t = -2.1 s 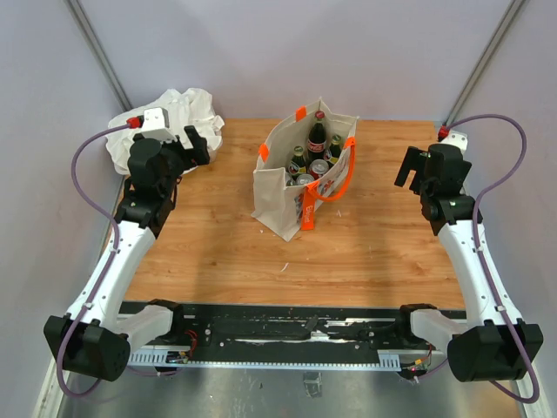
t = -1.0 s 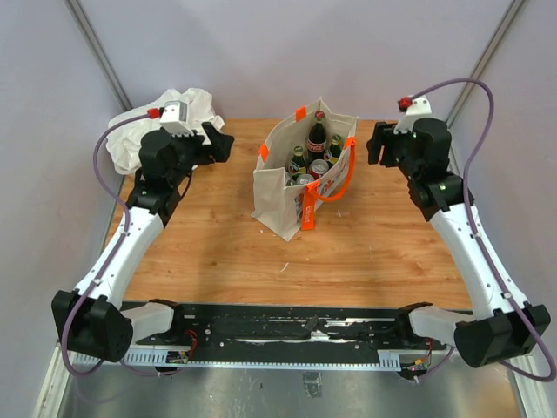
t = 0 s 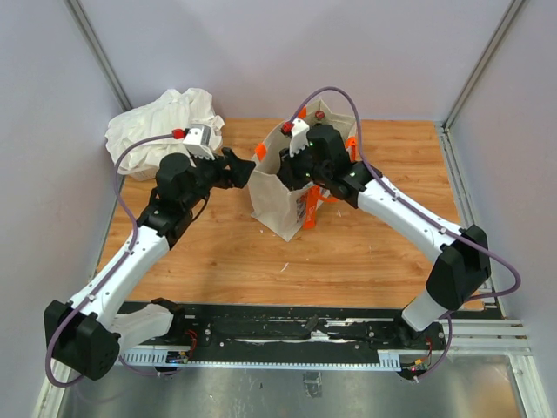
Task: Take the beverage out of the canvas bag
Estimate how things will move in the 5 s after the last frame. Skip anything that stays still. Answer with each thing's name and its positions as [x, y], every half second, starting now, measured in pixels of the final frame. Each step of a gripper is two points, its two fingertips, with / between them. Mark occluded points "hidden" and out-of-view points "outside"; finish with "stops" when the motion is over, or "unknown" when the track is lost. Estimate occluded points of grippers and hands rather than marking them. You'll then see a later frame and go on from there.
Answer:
robot's left gripper: [232, 159]/[255, 162] [239, 166]/[261, 168] [246, 191]/[267, 194] [256, 203]/[269, 206] [268, 208]/[269, 208] stops
robot's right gripper: [275, 178]/[277, 177] [267, 198]/[269, 197] [267, 204]/[268, 203] [267, 210]/[269, 209] [275, 214]/[280, 210] [292, 192]/[302, 185] [298, 197]/[306, 192] [298, 225]/[304, 221] [300, 212]/[314, 205] [288, 187]/[304, 178] [285, 183]/[298, 175]

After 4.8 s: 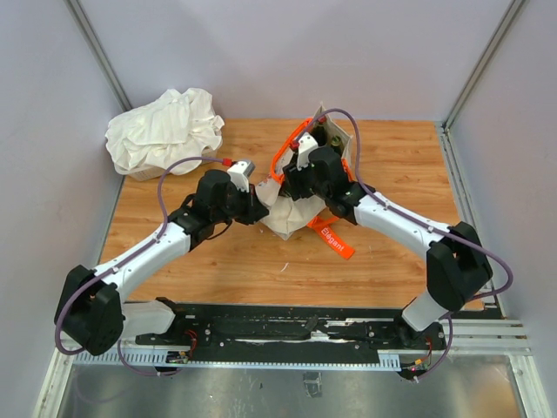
green glass bottle: [292, 187] [292, 187] [292, 186] [298, 177] [328, 140] [351, 142] [376, 152] [390, 187] [387, 192] stops
robot's right gripper: [287, 184]/[302, 176] [285, 183]/[291, 180] [285, 183]/[291, 180] [288, 168]/[294, 163] [324, 111]/[334, 106] [352, 122]/[362, 118] [376, 129]/[386, 126] [396, 165]/[404, 165] [392, 169]/[400, 170] [385, 164]/[409, 166] [347, 125]/[370, 120]

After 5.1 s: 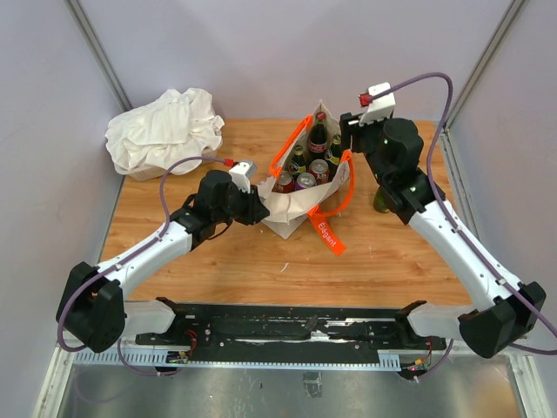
purple soda can: [305, 186] [305, 186] [305, 186] [305, 187] [305, 187] [305, 187] [304, 186] [305, 173] hidden hidden [388, 232]
robot's left gripper: [265, 211]/[269, 212] [267, 213]/[270, 214] [268, 220]/[275, 223] stops
robot's right gripper: [342, 122]/[364, 115] [310, 157]/[328, 149] [301, 173]/[322, 165] [296, 191]/[317, 182] [295, 194]/[316, 186] [297, 190]/[311, 185] [295, 191]/[311, 184] [302, 158]/[320, 149] [366, 150]/[392, 145] [387, 207]/[411, 209] [384, 221]/[405, 227]

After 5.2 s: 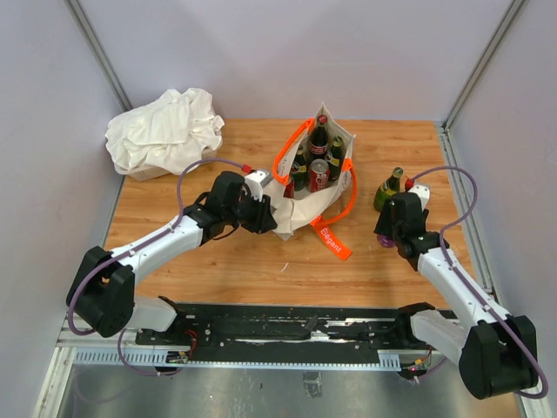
red cola can: [319, 176] [319, 176] [319, 176] [319, 176] [319, 176] [319, 176] [319, 176] [320, 174] [335, 154] [347, 145] hidden
robot's right gripper: [383, 223]/[403, 229] [380, 214]/[411, 224] [355, 152]/[383, 148] [314, 163]/[333, 155] [302, 172]/[327, 164] [307, 174]/[330, 169] [311, 177]/[329, 173] [313, 176]/[332, 171] [316, 149]/[337, 141] [360, 147]/[386, 142] [360, 193]/[383, 191]

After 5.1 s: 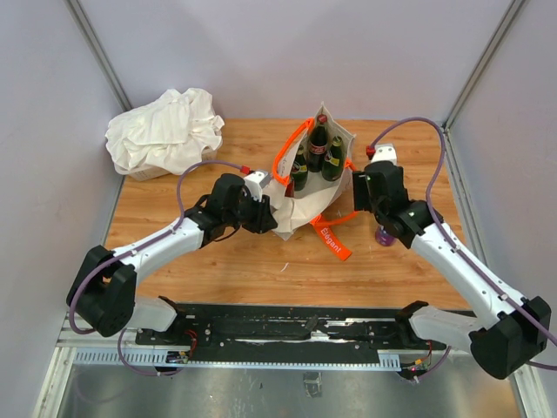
purple soda can: [389, 229] [392, 229] [399, 229] stops
robot's right gripper: [361, 194]/[385, 192] [360, 214]/[381, 214] [364, 214]/[385, 215] [365, 198]/[391, 200] [350, 141]/[360, 140] [324, 139]/[324, 139] [330, 142]/[336, 141] [327, 140]/[342, 138] [329, 141]/[343, 140] [333, 141]/[345, 141] [335, 136]/[343, 137]

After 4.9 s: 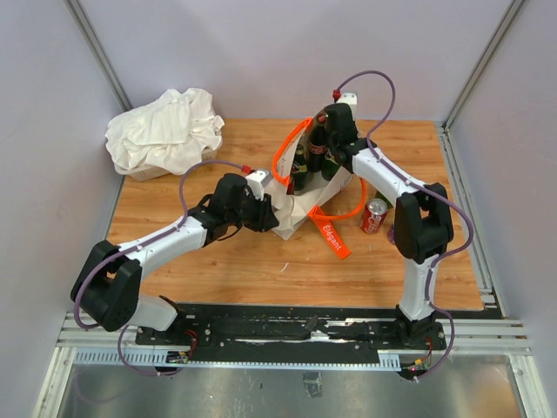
green Perrier bottle: [332, 160] [333, 160] [333, 160] [337, 151] [343, 146] [361, 148] [384, 168] [377, 164] [377, 153] [368, 156] [363, 165]
robot's right gripper: [335, 136]/[342, 137] [336, 139]/[344, 140] [334, 139]/[342, 138] [335, 126]/[343, 124] [340, 115]/[348, 113] [366, 110]/[376, 108] [386, 132]/[397, 130] [375, 129]/[385, 128] [379, 120]/[388, 119] [368, 129]/[376, 129] [363, 137]/[371, 137]

